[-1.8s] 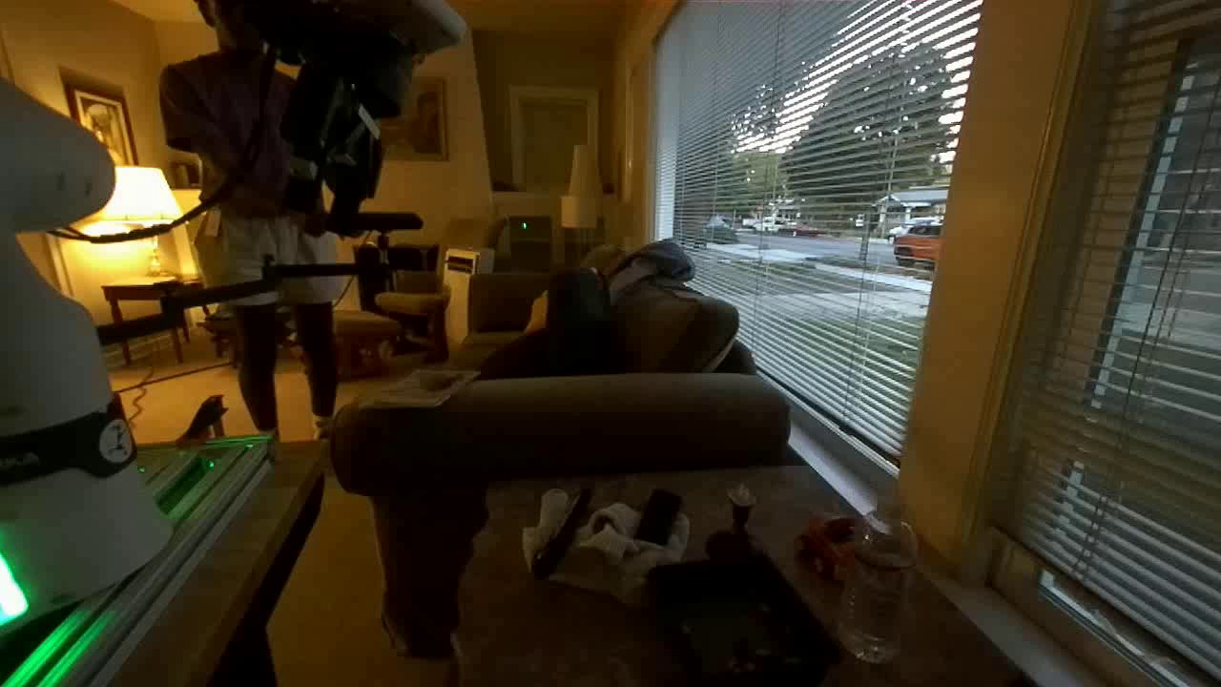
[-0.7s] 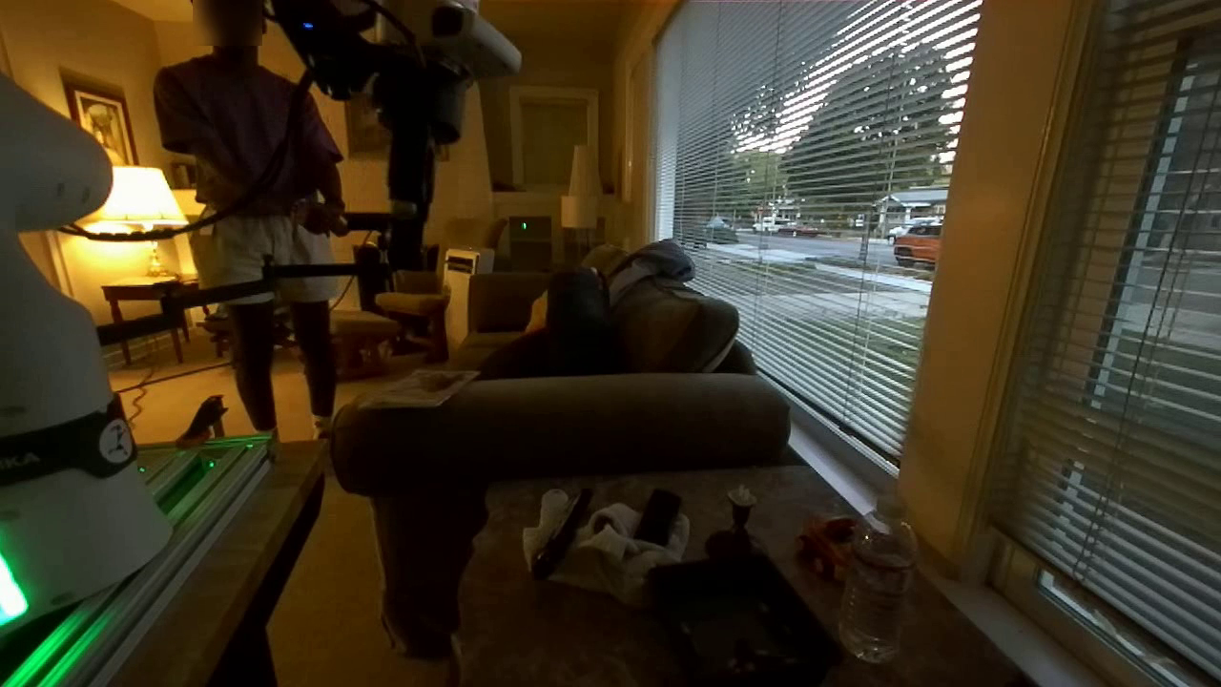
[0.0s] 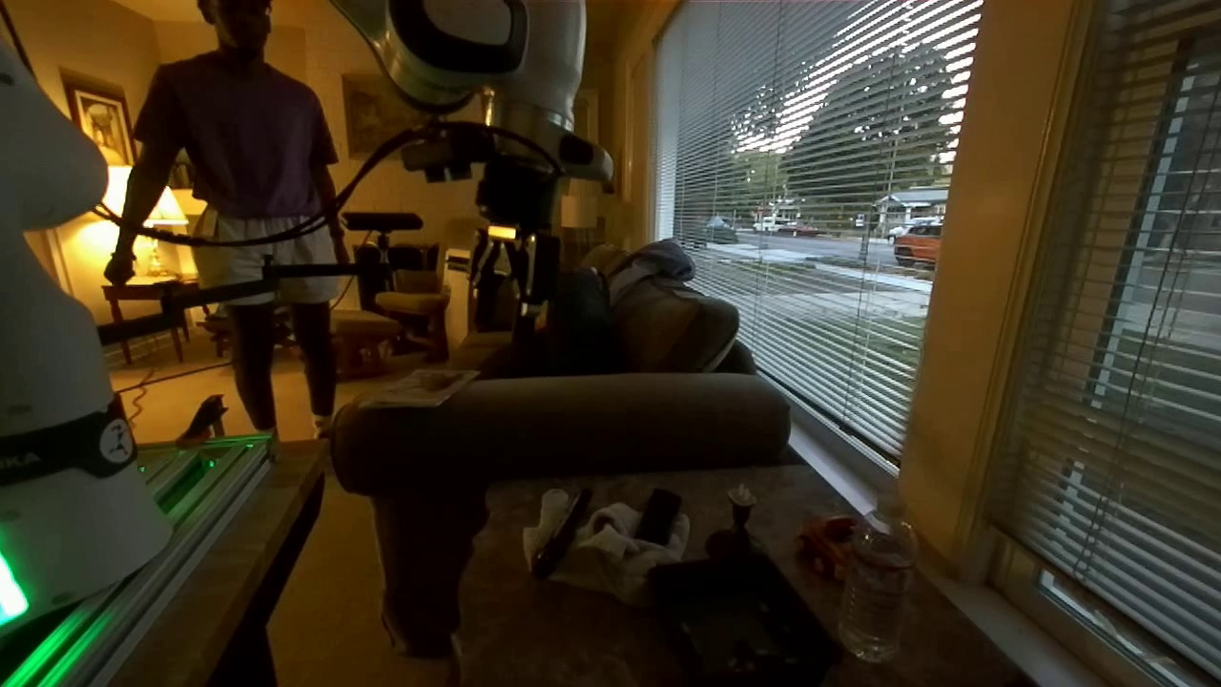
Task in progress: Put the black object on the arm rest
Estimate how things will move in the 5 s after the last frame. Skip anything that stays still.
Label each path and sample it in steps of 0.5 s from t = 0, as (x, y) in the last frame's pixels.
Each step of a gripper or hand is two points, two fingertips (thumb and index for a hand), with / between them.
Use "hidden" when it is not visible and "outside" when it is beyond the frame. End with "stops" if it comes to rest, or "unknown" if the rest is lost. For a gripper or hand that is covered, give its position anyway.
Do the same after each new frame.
hand on the left: (130, 269)/(122, 284) (301, 223)/(306, 238) (177, 290)/(174, 307) (189, 291)/(185, 308) (159, 280)/(154, 296) (163, 265)/(157, 281) (266, 245)/(262, 262) (158, 277)/(152, 294) (231, 279)/(227, 296) (167, 276)/(161, 292) (206, 275)/(201, 291)
hand on the right: (338, 261)/(345, 277) (337, 225)/(343, 241) (357, 254)/(364, 269) (356, 256)/(364, 271) (344, 259)/(351, 274) (334, 257)/(342, 272) (336, 241)/(344, 257) (338, 262)/(345, 277) stops
gripper: (520, 340)/(485, 326) (525, 330)/(490, 318) (589, 391)/(543, 371) (648, 447)/(593, 422) (681, 460)/(624, 439) (679, 466)/(623, 445) (676, 472)/(623, 455) (687, 494)/(633, 481) (688, 510)/(635, 498) (690, 516)/(638, 506) (687, 524)/(638, 513)

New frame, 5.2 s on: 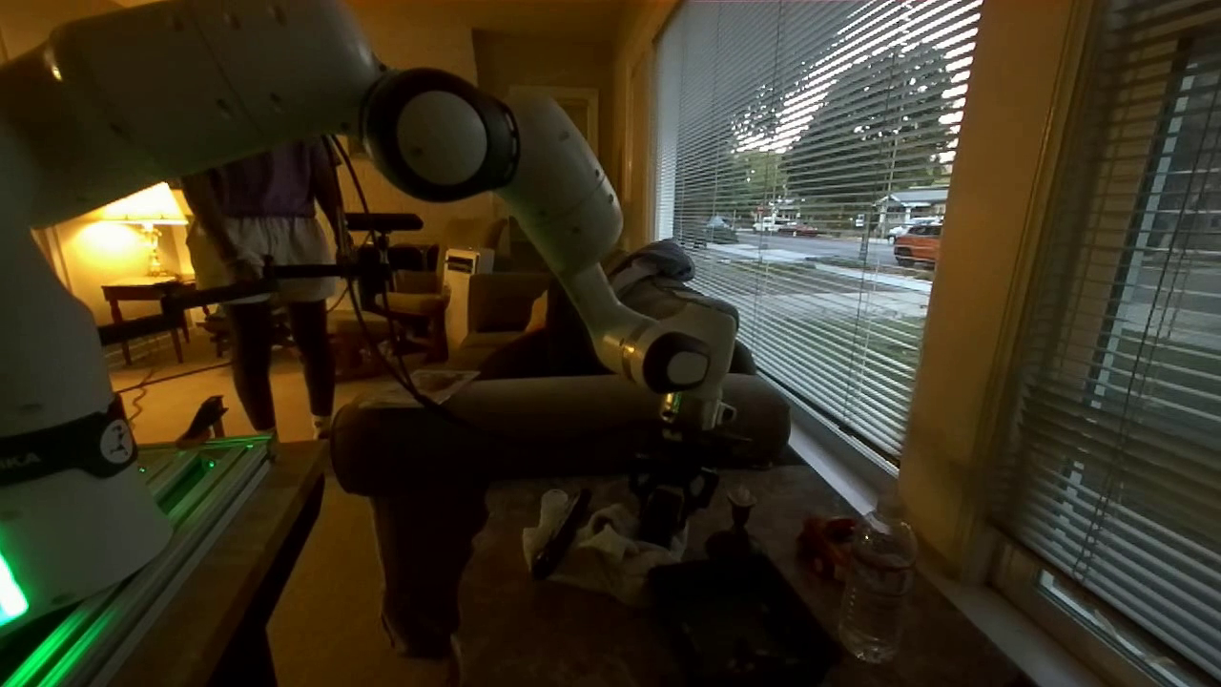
black remote control: (658, 517) (660, 512) (659, 453) (658, 391) (610, 370) (576, 377) (567, 382) stops
hand on the left: (258, 275)/(254, 292) (206, 291)/(202, 308) (226, 283)/(222, 300) (252, 274)/(248, 291) (168, 284)/(164, 302) (266, 259)/(264, 276) (224, 278)/(220, 296) (185, 283)/(181, 300) (195, 279)/(193, 296) (205, 275)/(204, 292) (209, 273)/(209, 290)
gripper: (681, 525)/(643, 517) (677, 512)/(645, 505) (692, 446)/(660, 442) (676, 382)/(646, 381) (617, 359)/(591, 359) (580, 366)/(558, 369) (575, 368)/(556, 374) (583, 359)/(555, 369) (576, 342)/(542, 346) (586, 323)/(545, 325) (603, 304)/(563, 308)

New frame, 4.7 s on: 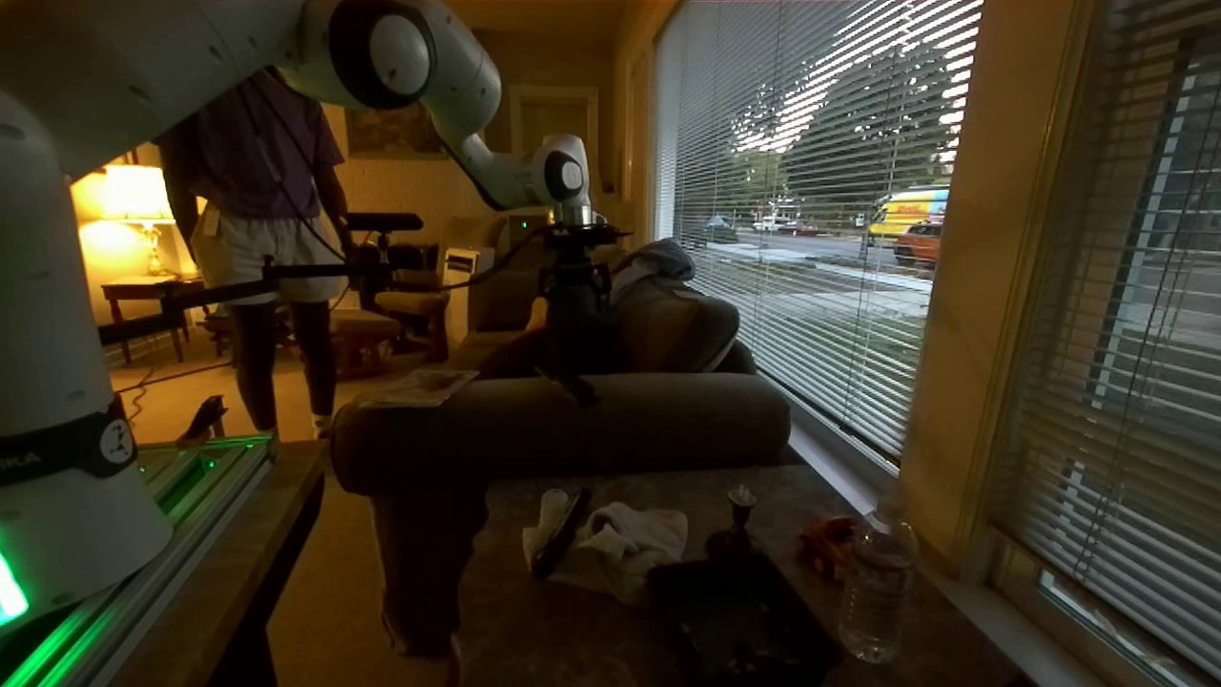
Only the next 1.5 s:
gripper: (598, 313)/(557, 317) (602, 289)/(560, 292) (588, 265)/(544, 261) (585, 268)/(541, 263)

